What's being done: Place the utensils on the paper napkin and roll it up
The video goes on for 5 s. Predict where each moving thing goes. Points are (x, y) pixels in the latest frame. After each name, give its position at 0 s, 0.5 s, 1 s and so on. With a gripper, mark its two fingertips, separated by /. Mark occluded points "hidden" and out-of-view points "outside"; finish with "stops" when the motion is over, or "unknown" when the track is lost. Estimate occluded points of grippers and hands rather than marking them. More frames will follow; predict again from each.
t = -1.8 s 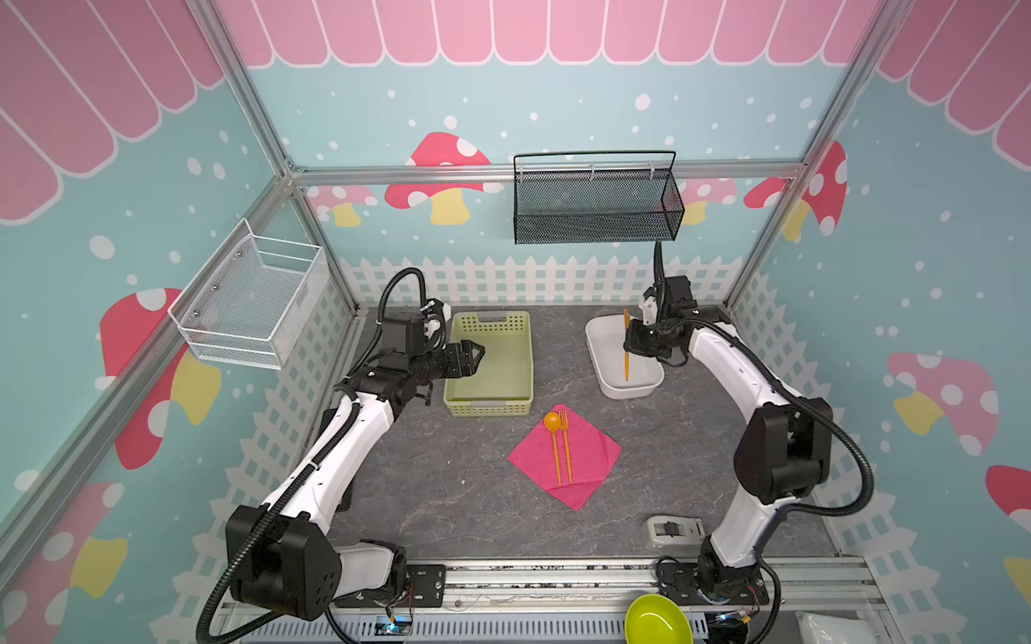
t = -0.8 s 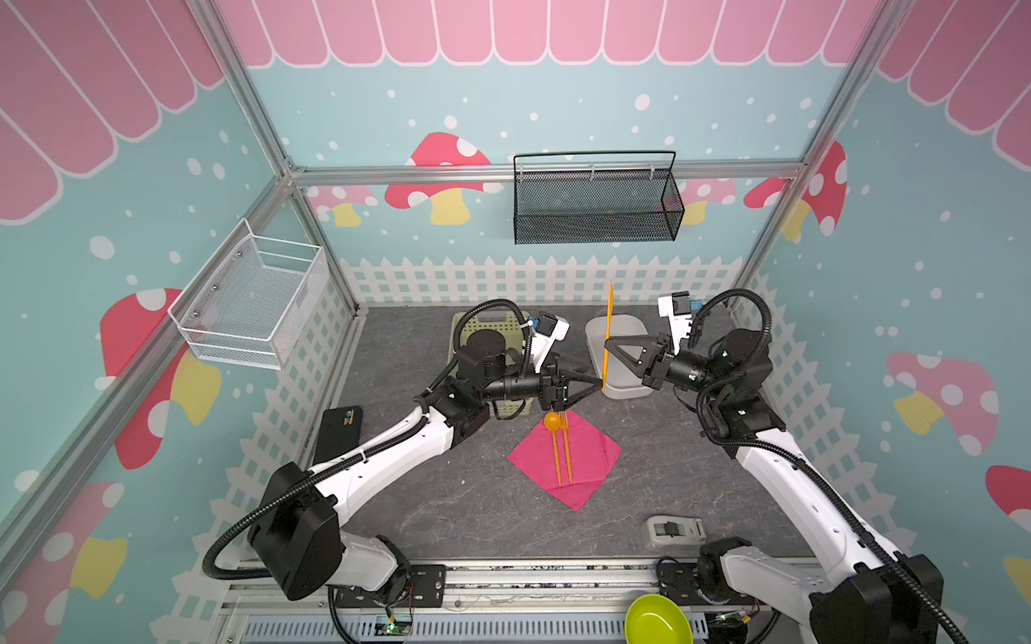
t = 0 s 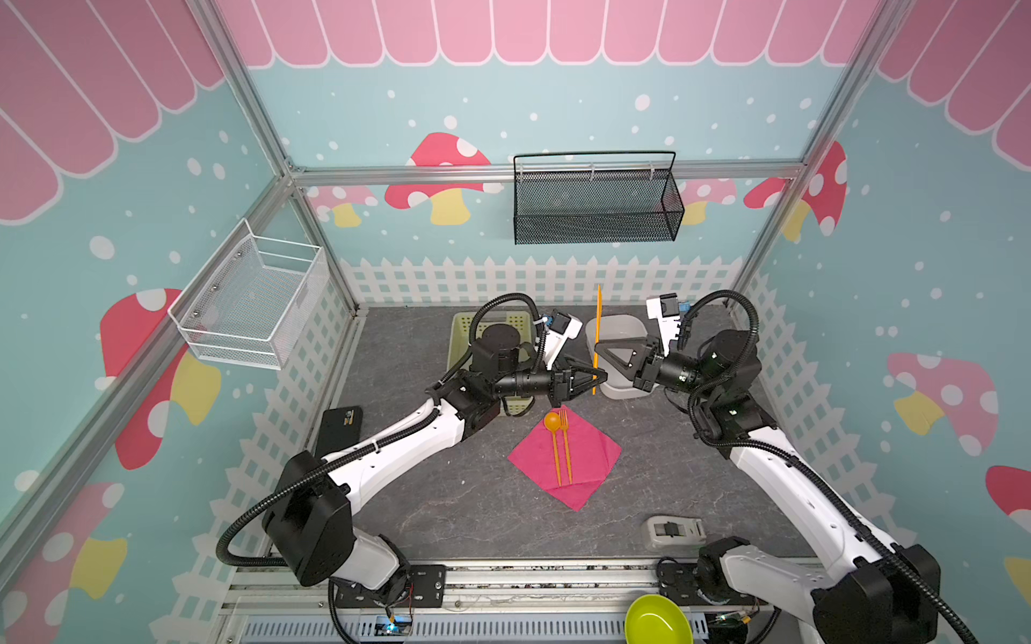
robot's left gripper: (604, 375)/(606, 377) (610, 381)/(610, 381) (613, 389)/(613, 389) (605, 371)/(610, 379) (584, 370)/(595, 377) (580, 377)/(589, 381) (587, 380)/(589, 381) (608, 383)/(609, 385) stops
robot's right gripper: (596, 345)/(597, 345) (598, 352)/(598, 345) (601, 348)/(599, 346) (597, 336)/(597, 335) (583, 343)/(584, 343) (581, 347)/(583, 347) (583, 346)/(590, 347) (618, 340)/(626, 330) (611, 360)/(612, 343) (600, 359)/(599, 348) (595, 367)/(594, 356)

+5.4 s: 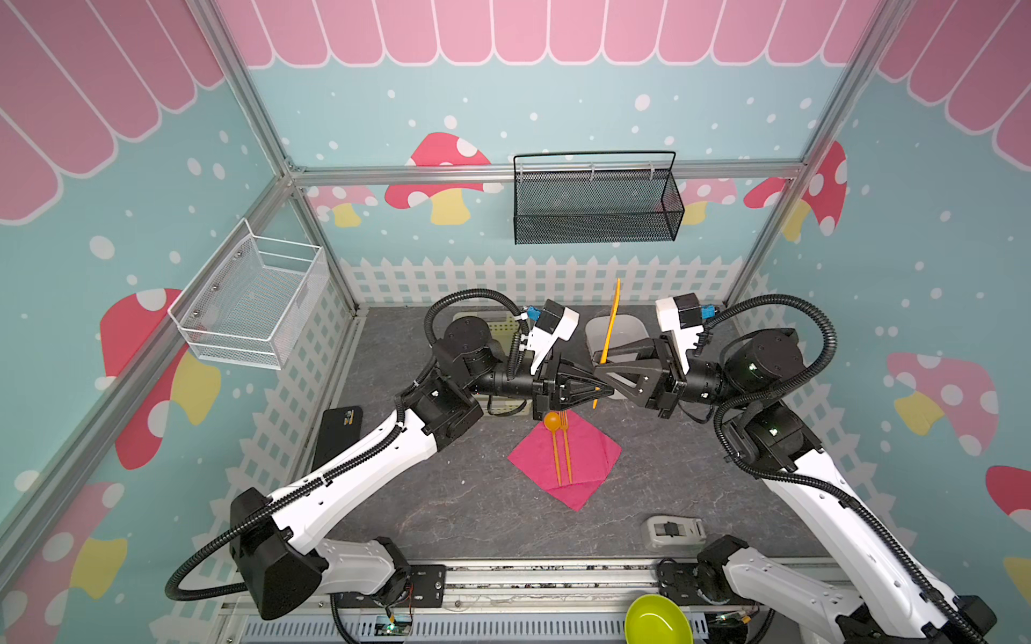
orange plastic knife: (609, 343) (607, 345) (606, 345) (604, 344) (593, 343) (588, 383) (586, 423) (582, 437) (580, 446) stops
robot's left gripper: (613, 387)/(613, 389) (612, 387)/(612, 389) (611, 386)/(611, 388) (599, 372)/(604, 389) (544, 346)/(559, 358) (477, 336)/(493, 340) (475, 360)/(490, 363) (469, 363)/(484, 364) stops
robot's right gripper: (594, 368)/(593, 357) (596, 370)/(595, 361) (595, 367)/(595, 364) (595, 363)/(595, 360) (586, 345)/(588, 344) (588, 396)/(591, 396) (585, 435)/(588, 435) (585, 451)/(587, 452) (579, 452)/(582, 452) stops

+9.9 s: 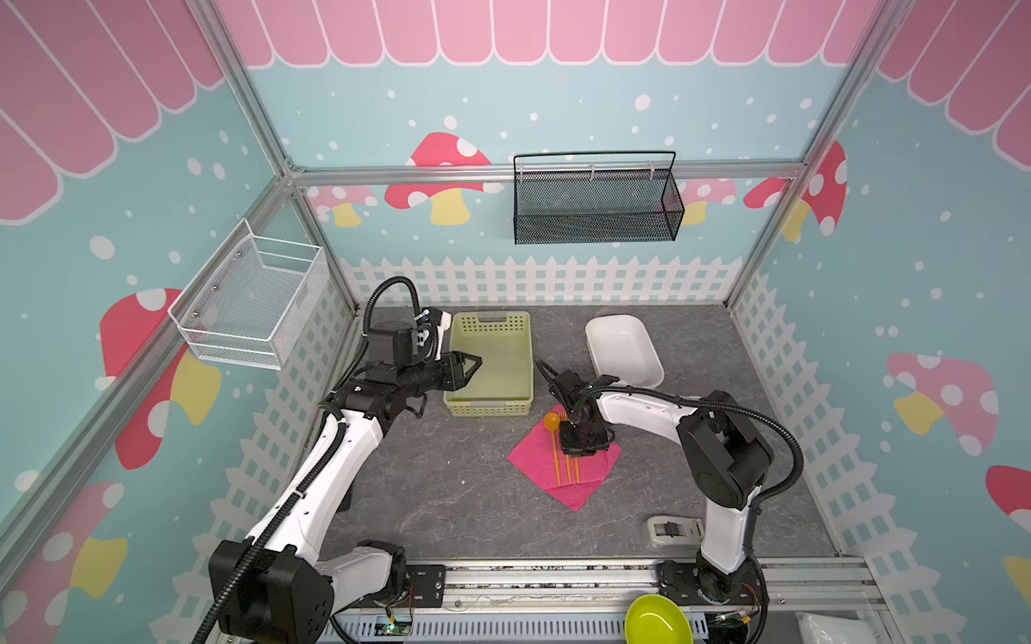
robot's left gripper: (465, 360)/(480, 361) (465, 360)/(479, 361) (464, 361)/(479, 362) (471, 366)/(486, 368) (481, 374)/(497, 378) (468, 378)/(486, 383) (469, 377)/(486, 383) (488, 409)/(505, 412) (488, 413)/(504, 416) (493, 428)/(507, 430) (510, 460)/(521, 461)
robot's right gripper: (574, 454)/(578, 454) (573, 455)/(579, 455) (571, 439)/(580, 439) (571, 442)/(583, 437) (571, 469)/(582, 445) (581, 509)/(581, 477) (579, 517)/(577, 487) (573, 497)/(574, 473) (571, 496)/(571, 491) (560, 496)/(560, 495) (561, 495)/(561, 486)

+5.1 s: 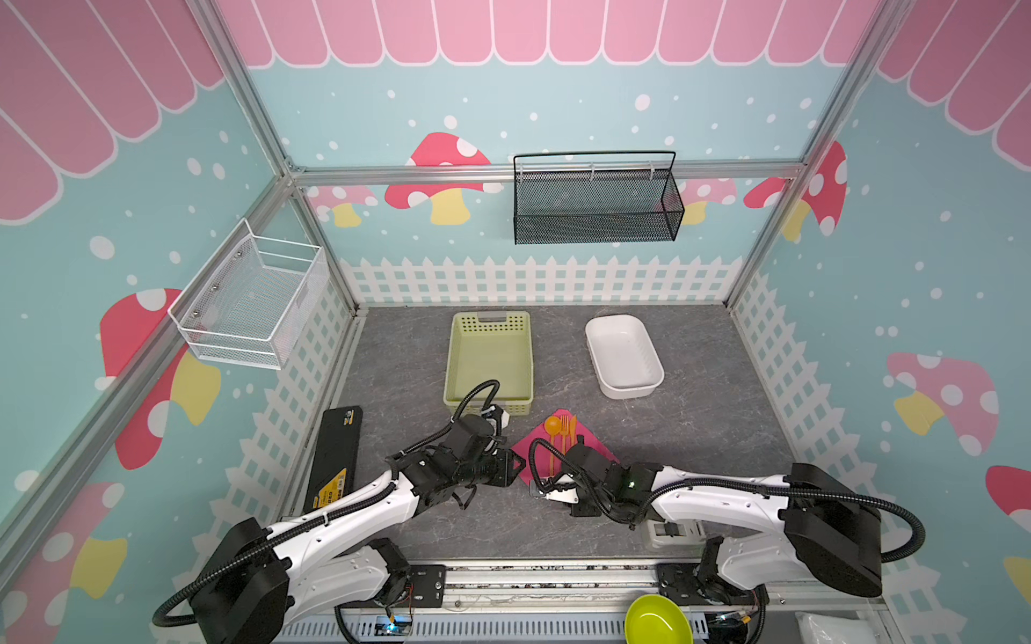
robot's left gripper: (514, 463)/(524, 464) (525, 475)/(534, 475) (537, 490)/(544, 490) (543, 499)/(549, 499) (545, 498)/(551, 497) (545, 498)/(551, 497) (551, 493)/(555, 493) (563, 484)/(568, 483) stops
robot's right gripper: (561, 492)/(561, 479) (566, 491)/(567, 468) (566, 481)/(568, 459) (565, 480)/(568, 457) (566, 496)/(566, 470) (573, 488)/(574, 462) (570, 479)/(574, 454) (571, 458)/(583, 431) (586, 416)/(611, 400) (599, 430)/(614, 430) (607, 441)/(619, 445)

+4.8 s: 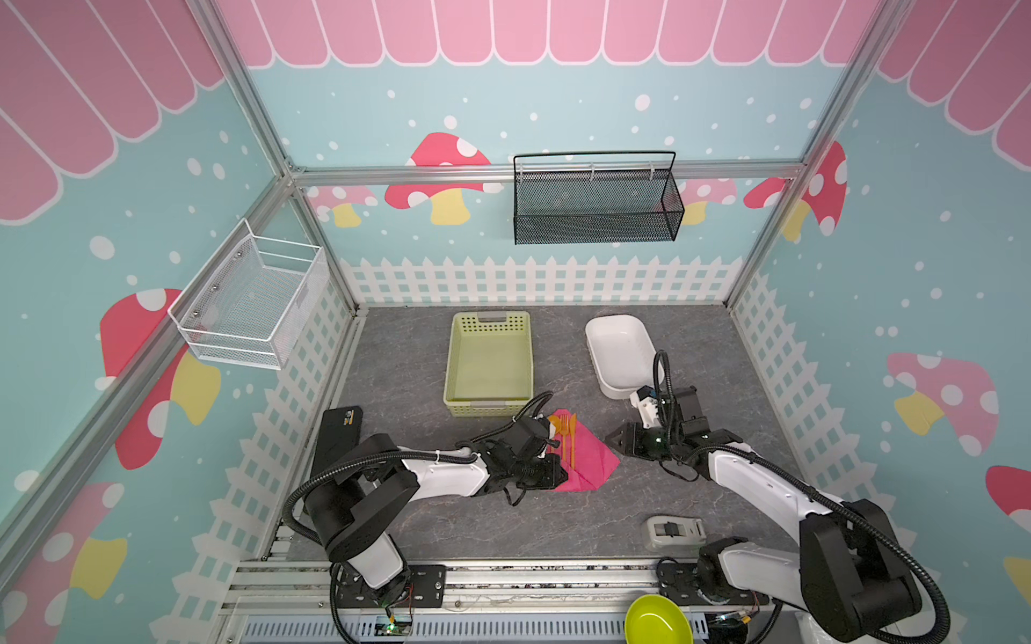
robot's right gripper: (606, 440)/(617, 443) (608, 446)/(620, 451) (608, 451)/(621, 456) (598, 458)/(607, 463) (596, 463)/(604, 469) (605, 456)/(609, 459) (608, 458)/(609, 458) (608, 451)/(609, 452) (593, 449)/(593, 450) (573, 446)/(573, 446) (559, 450)/(560, 450)

